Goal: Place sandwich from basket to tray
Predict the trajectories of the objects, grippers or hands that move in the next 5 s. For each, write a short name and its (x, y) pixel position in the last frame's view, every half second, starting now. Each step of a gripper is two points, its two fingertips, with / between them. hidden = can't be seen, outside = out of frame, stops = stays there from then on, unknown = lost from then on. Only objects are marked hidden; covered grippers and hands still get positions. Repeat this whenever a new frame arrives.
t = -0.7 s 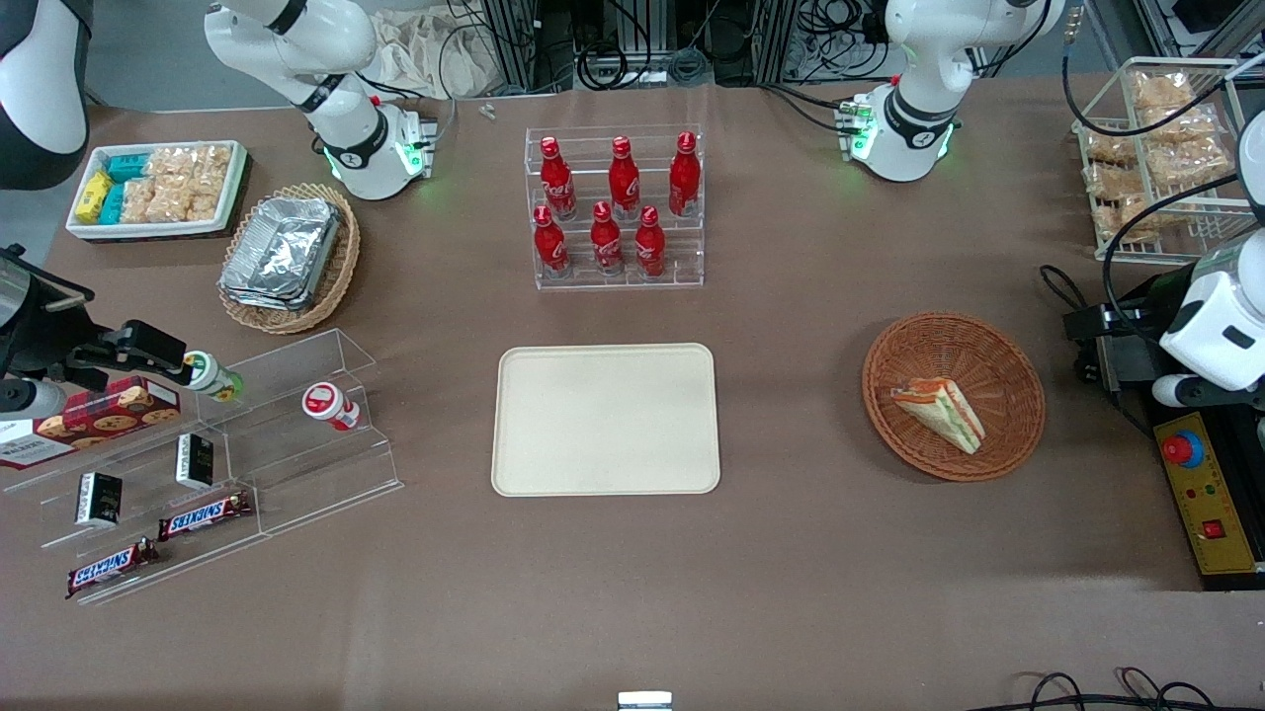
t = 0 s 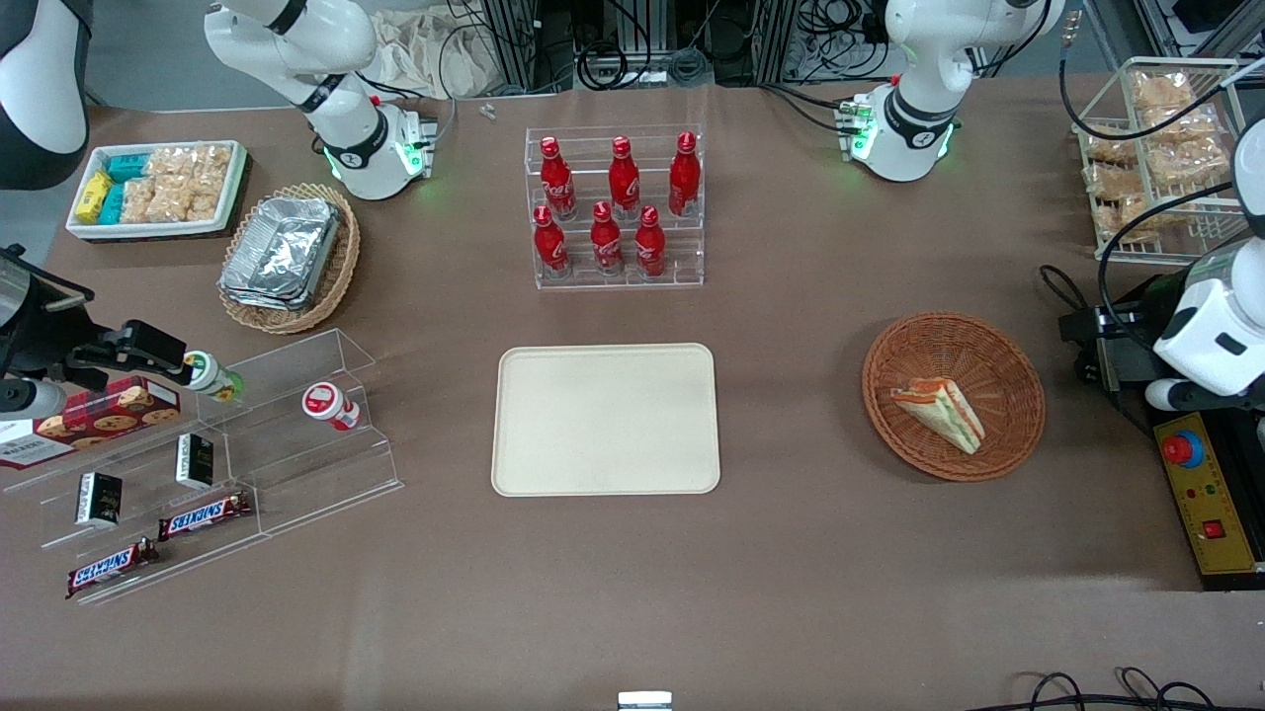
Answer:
triangular sandwich: (943, 413) (943, 413) (943, 413) (943, 413) (943, 413) (945, 411) (983, 386) (978, 374) (887, 366) (797, 384) (717, 412)
gripper: (1064, 335)/(1141, 326) (1018, 348)/(1086, 340) (982, 382)/(1035, 360) (936, 426)/(973, 388) (924, 422)/(958, 385) (933, 411)/(949, 393) (975, 384)/(985, 374) (991, 362)/(1001, 356) (891, 347)/(901, 345) (747, 363)/(757, 363) (698, 390)/(707, 391)

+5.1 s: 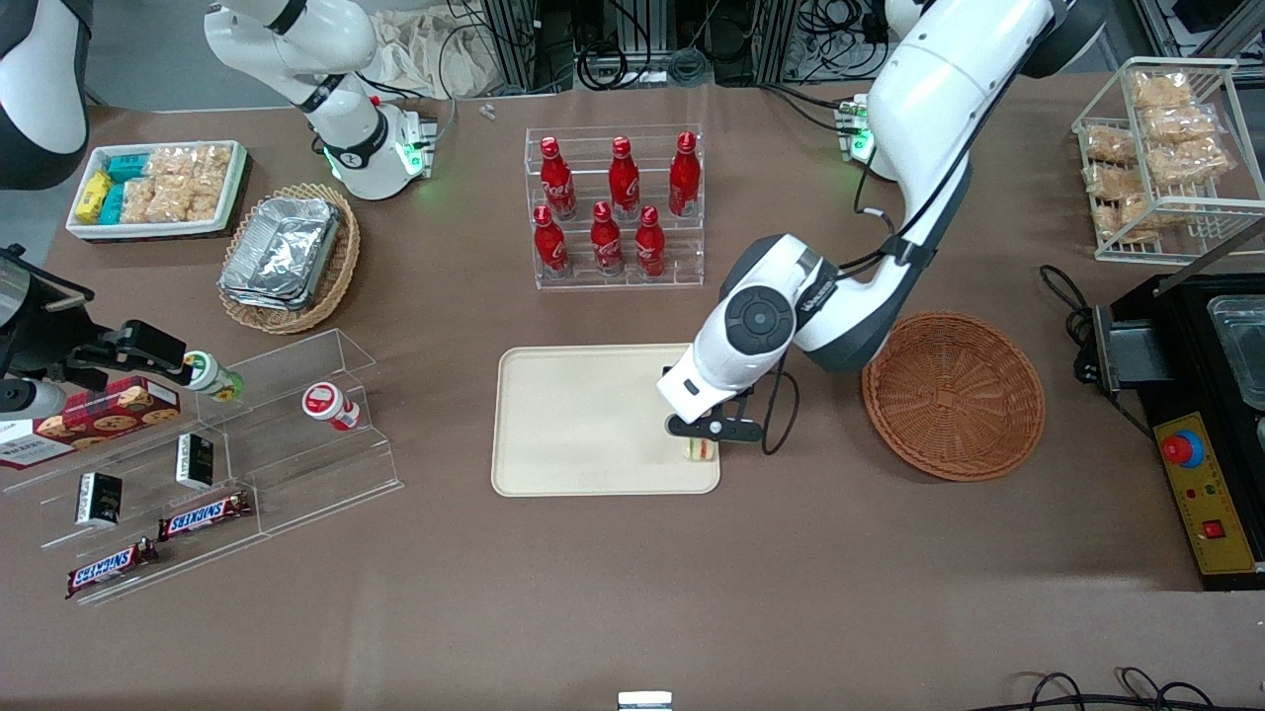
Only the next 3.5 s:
gripper: (692, 394)/(701, 395) (681, 393)/(689, 394) (673, 391)/(716, 394) (774, 369)/(839, 367) (934, 349)/(1006, 342) (999, 344)/(1071, 329) (1011, 343)/(1084, 328) (1037, 340)/(1111, 328)

